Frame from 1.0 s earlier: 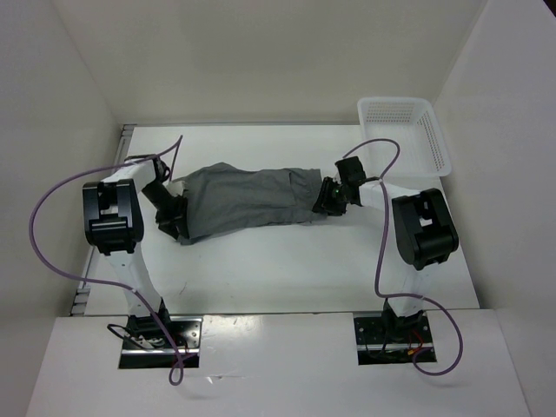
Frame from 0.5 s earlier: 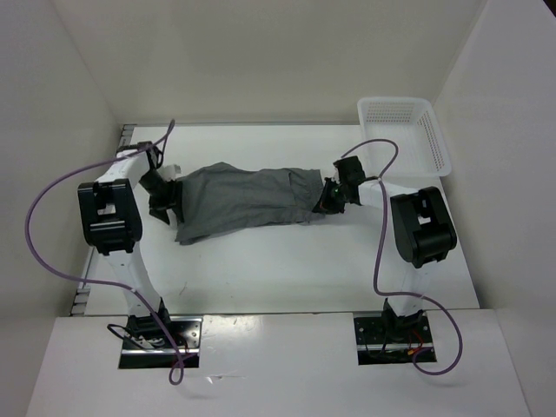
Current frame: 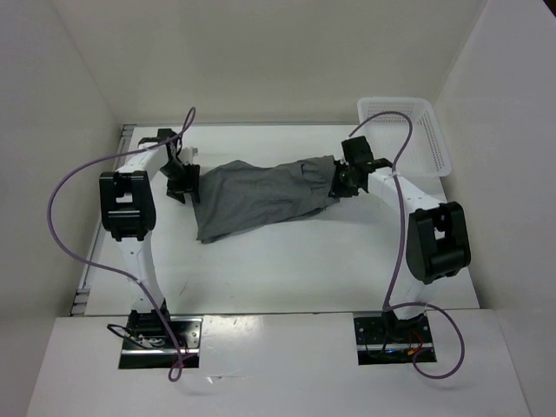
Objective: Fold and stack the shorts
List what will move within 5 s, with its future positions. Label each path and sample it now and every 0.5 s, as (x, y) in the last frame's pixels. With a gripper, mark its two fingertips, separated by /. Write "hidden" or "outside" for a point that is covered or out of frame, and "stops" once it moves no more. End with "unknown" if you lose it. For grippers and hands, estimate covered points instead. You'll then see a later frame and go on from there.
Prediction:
grey shorts: (256, 195) (263, 180) (252, 191) (241, 191) (241, 187) (241, 185) (240, 185) (239, 187) stops
robot's left gripper: (186, 202)/(199, 201) (219, 189)/(221, 189) (220, 180)/(223, 180) (189, 163)/(203, 163) (192, 164)/(206, 164) (211, 198)/(224, 198) (222, 199)/(222, 199) (210, 219)/(212, 219) (195, 211)/(208, 207) (193, 184)/(211, 180) (195, 188)/(206, 187)
robot's right gripper: (332, 195)/(332, 195) (290, 149)/(290, 149) (236, 196)/(239, 195) (213, 183)/(225, 176) (269, 184)/(287, 178) (270, 198)/(288, 192) (269, 210)/(283, 205) (273, 211)/(273, 211) stops

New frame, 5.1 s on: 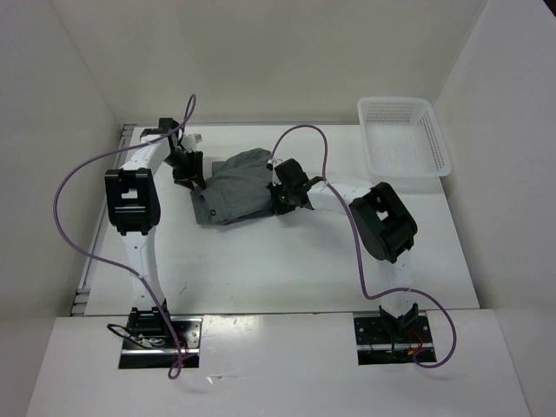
grey shorts: (236, 189) (238, 186) (242, 180) (245, 176) (245, 179) (247, 179) (248, 179) (245, 182) stops
robot's left gripper: (195, 188)/(205, 187) (202, 185)/(202, 185) (209, 143)/(209, 143) (211, 150)/(216, 150) (194, 147)/(211, 148) (209, 191)/(221, 190) (217, 191)/(217, 191) (207, 207)/(209, 206) (188, 193)/(207, 190) (138, 169)/(162, 165) (123, 171)/(150, 167)
robot's right gripper: (274, 212)/(274, 212) (274, 212)/(274, 212) (275, 211)/(275, 211) (275, 210)/(277, 209) (273, 211)/(284, 208) (278, 213)/(293, 208) (278, 213)/(294, 209) (290, 205)/(308, 204) (297, 186)/(323, 185) (315, 183)/(341, 183) (318, 184)/(345, 184)

